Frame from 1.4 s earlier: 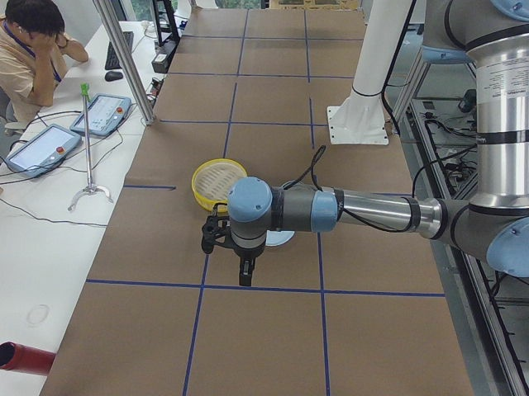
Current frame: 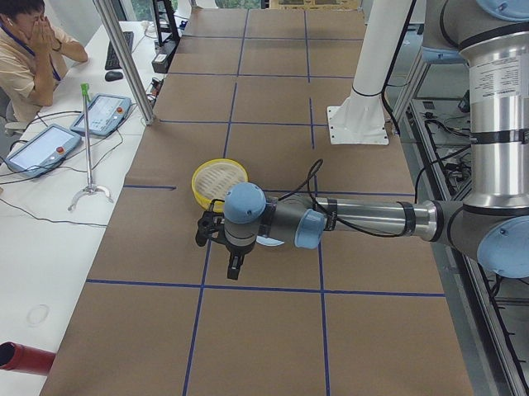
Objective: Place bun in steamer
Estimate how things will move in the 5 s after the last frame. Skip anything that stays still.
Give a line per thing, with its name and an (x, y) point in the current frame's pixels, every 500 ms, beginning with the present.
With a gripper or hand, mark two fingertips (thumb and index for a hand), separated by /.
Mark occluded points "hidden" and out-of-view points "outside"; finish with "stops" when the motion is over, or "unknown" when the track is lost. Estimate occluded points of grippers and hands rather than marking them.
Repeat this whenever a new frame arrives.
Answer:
small white bun: hidden hidden (271, 223) (271, 223) (271, 223) (268, 219) (248, 196) (228, 174) (216, 179) stops
black robot gripper: (232, 279)/(236, 271) (250, 251)/(252, 243) (265, 228)/(267, 221) (267, 230)/(269, 222) (269, 230)/(270, 222) (266, 223)/(267, 218) (247, 200)/(248, 195) (227, 179)/(229, 174) (215, 184)/(217, 178) (218, 186)/(220, 179) (219, 196)/(222, 187)
human hand on the left: (36, 26)/(43, 19) (35, 25)/(43, 19) (37, 26)/(45, 19) (48, 30)/(57, 26) (55, 33)/(65, 30) (55, 34)/(65, 33) (56, 37)/(66, 36) (55, 39)/(66, 38) (44, 31)/(52, 30) (40, 30)/(48, 28) (38, 30)/(45, 27)
human hand on the right: (46, 26)/(45, 18) (45, 25)/(45, 18) (45, 24)/(45, 19) (51, 27)/(52, 24) (55, 28)/(56, 27) (54, 28)/(57, 27) (52, 26)/(54, 24) (50, 24)/(50, 20) (42, 20)/(39, 16) (43, 21)/(40, 19) (43, 22)/(41, 20)

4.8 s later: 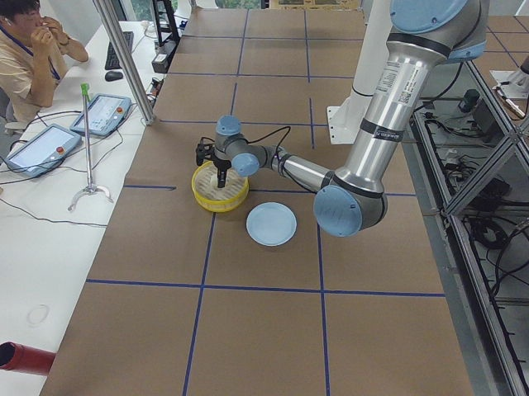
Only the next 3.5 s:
black robot gripper: (221, 187)/(222, 179) (217, 212)/(220, 204) (213, 236)/(217, 229) (216, 261)/(220, 253) (232, 283)/(235, 275) (249, 306)/(251, 297) stops
human hand on the right: (43, 22)/(41, 21) (44, 22)/(41, 20) (45, 22)/(42, 19) (46, 22)/(43, 19) (46, 22)/(43, 20) (46, 23)/(44, 21) (50, 27)/(49, 24) (55, 31)/(55, 27)

